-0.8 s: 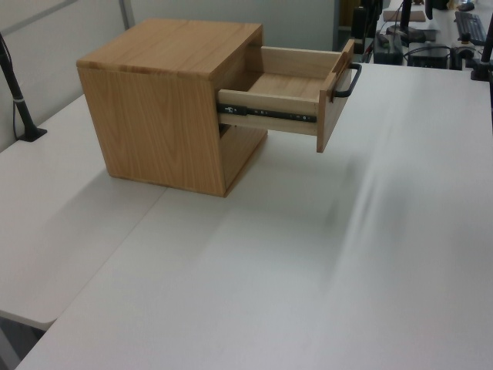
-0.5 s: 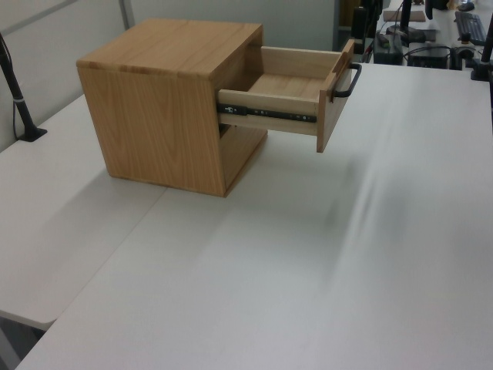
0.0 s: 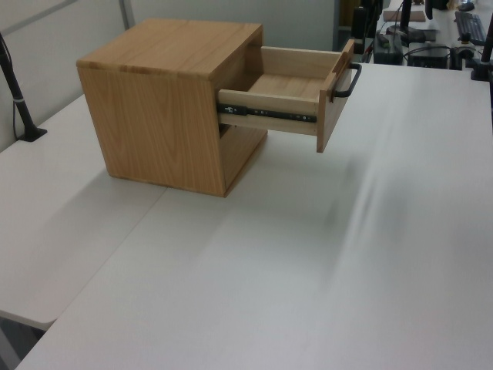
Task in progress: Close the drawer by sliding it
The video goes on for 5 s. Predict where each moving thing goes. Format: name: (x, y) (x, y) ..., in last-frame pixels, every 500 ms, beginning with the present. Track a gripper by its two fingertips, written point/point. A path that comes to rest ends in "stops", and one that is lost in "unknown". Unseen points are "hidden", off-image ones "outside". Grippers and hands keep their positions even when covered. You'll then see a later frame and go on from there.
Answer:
wooden drawer with black handle: (288, 91) (288, 91) (288, 91) (288, 91) (288, 91) (286, 91) (280, 90) (268, 89) (252, 87) (230, 84) (209, 82)
gripper: (370, 38)/(359, 53) (371, 37)/(360, 52) (385, 34)/(386, 48) (390, 56)/(389, 60) (377, 71)/(375, 74) (365, 79)/(362, 82) (358, 82)/(354, 85) (339, 81)/(335, 83) (327, 84)/(323, 86) (301, 82)/(296, 84) (278, 79)/(273, 80)

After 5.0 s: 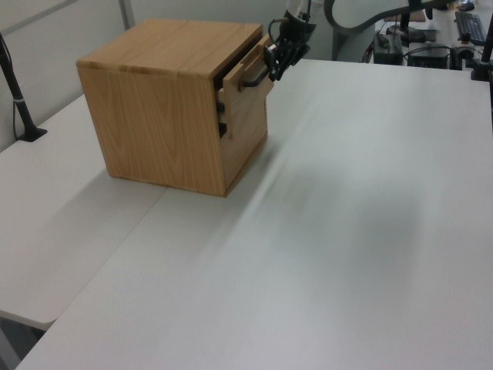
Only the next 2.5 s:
gripper: (276, 79)/(272, 80) (265, 77)/(260, 78) (276, 71)/(270, 72) (333, 52)/(321, 57) (373, 43)/(348, 54) (376, 38)/(362, 52)

